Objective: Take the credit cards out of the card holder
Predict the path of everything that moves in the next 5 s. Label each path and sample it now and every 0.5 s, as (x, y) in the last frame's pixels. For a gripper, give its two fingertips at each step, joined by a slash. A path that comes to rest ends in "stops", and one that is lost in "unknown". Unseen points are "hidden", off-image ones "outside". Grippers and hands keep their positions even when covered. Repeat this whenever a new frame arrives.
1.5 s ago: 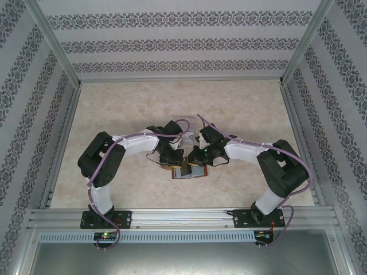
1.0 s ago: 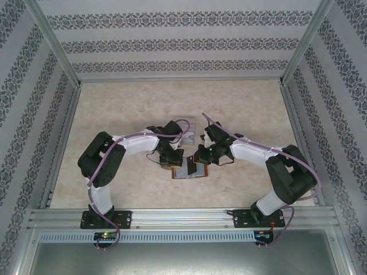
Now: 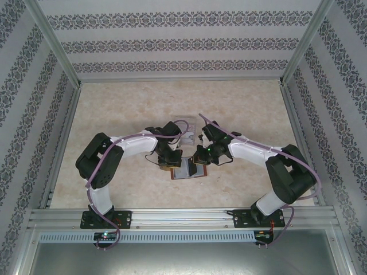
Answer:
black credit card: (192, 166) (194, 156) (195, 146) (195, 136) (192, 129) (188, 122) (187, 119) stops
robot's left gripper: (180, 166)/(180, 166) (178, 165)/(178, 165) (169, 162)/(169, 162) (165, 164)/(167, 163) (164, 163)/(165, 162) stops
robot's right gripper: (194, 163)/(194, 163) (194, 161)/(194, 161) (195, 149)/(195, 149) (193, 133)/(193, 133) (188, 120)/(188, 119) (185, 117)/(185, 117) (185, 117)/(185, 117) (184, 115)/(184, 115) (184, 114)/(184, 114) (184, 119)/(184, 119) (183, 123)/(183, 122)

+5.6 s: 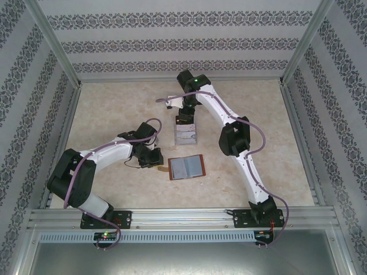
robot's left gripper: (161, 164)/(163, 163) (161, 164)/(163, 163) (161, 164)/(163, 163) (161, 164)/(163, 163) (162, 163)/(164, 163) (166, 160)/(167, 160) (167, 165)/(167, 165) (166, 169)/(166, 169) stops
robot's right gripper: (181, 118)/(182, 113) (181, 114)/(182, 107) (182, 114)/(183, 108) (182, 116)/(183, 109) (181, 113)/(185, 108) (185, 129)/(189, 127) (175, 150)/(179, 150) (171, 165)/(176, 165) (170, 170)/(177, 170) (177, 170)/(187, 169) (185, 169)/(195, 167)

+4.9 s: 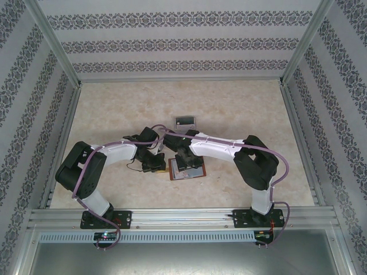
robot's left gripper: (166, 169)/(166, 169) (165, 169)/(165, 169) (174, 164)/(174, 164) (181, 167)/(182, 167) (181, 168)/(181, 168) (181, 168)/(181, 168) (180, 168)/(180, 168) stops
robot's right gripper: (183, 169)/(194, 167) (192, 170)/(202, 168) (192, 171)/(203, 170) (196, 171)/(205, 170) (191, 167)/(198, 166) (184, 168)/(185, 168) (183, 169)/(186, 169) (184, 170)/(186, 170) (182, 169)/(186, 170) (183, 168)/(189, 170) (184, 168)/(191, 169)

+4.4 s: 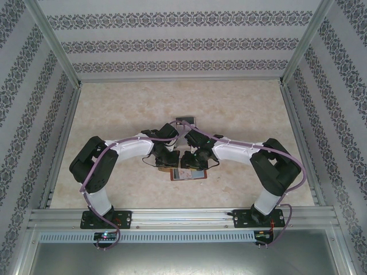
pale pink credit card: (185, 170) (185, 170) (186, 170) (187, 170) (187, 170) (187, 169) (186, 169) (189, 168) (193, 167) (195, 164) (198, 159)
robot's right gripper: (182, 169)/(189, 170) (184, 168)/(190, 169) (185, 164)/(190, 165) (185, 166)/(190, 167) (185, 166)/(191, 167) (188, 167)/(193, 168) (186, 167)/(189, 168) (188, 165)/(189, 166) (196, 166)/(196, 166) (196, 164)/(196, 164) (196, 154)/(196, 154)

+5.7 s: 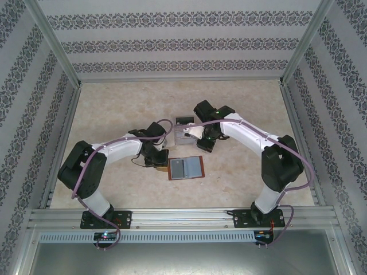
pale pink credit card: (205, 148) (200, 135) (195, 125) (192, 123) (189, 125) (186, 127) (185, 128) hidden hidden (185, 128) (185, 128)
robot's right gripper: (201, 148)/(201, 148) (196, 135)/(196, 135) (190, 125)/(190, 125) (186, 123)/(186, 123) (186, 127)/(186, 126) (185, 125)/(185, 122) (178, 128)/(179, 125) (177, 141)/(179, 139) (174, 154)/(175, 154) (171, 166)/(174, 166) (168, 172)/(173, 173)

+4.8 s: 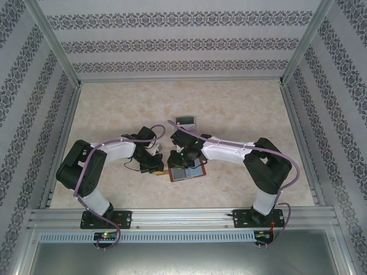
robot's left gripper: (164, 171)/(164, 171) (164, 171)/(164, 171) (164, 171)/(164, 171) (164, 171)/(164, 171) (164, 171)/(164, 171) (164, 171)/(164, 171) (164, 168)/(164, 168) (172, 168)/(172, 168) (175, 170)/(175, 170) stops
robot's right gripper: (169, 168)/(173, 168) (168, 173)/(174, 173) (173, 172)/(180, 172) (178, 171)/(188, 168) (188, 170)/(198, 166) (196, 172)/(206, 169) (195, 169)/(205, 167) (187, 166)/(191, 166) (179, 167)/(183, 167) stops

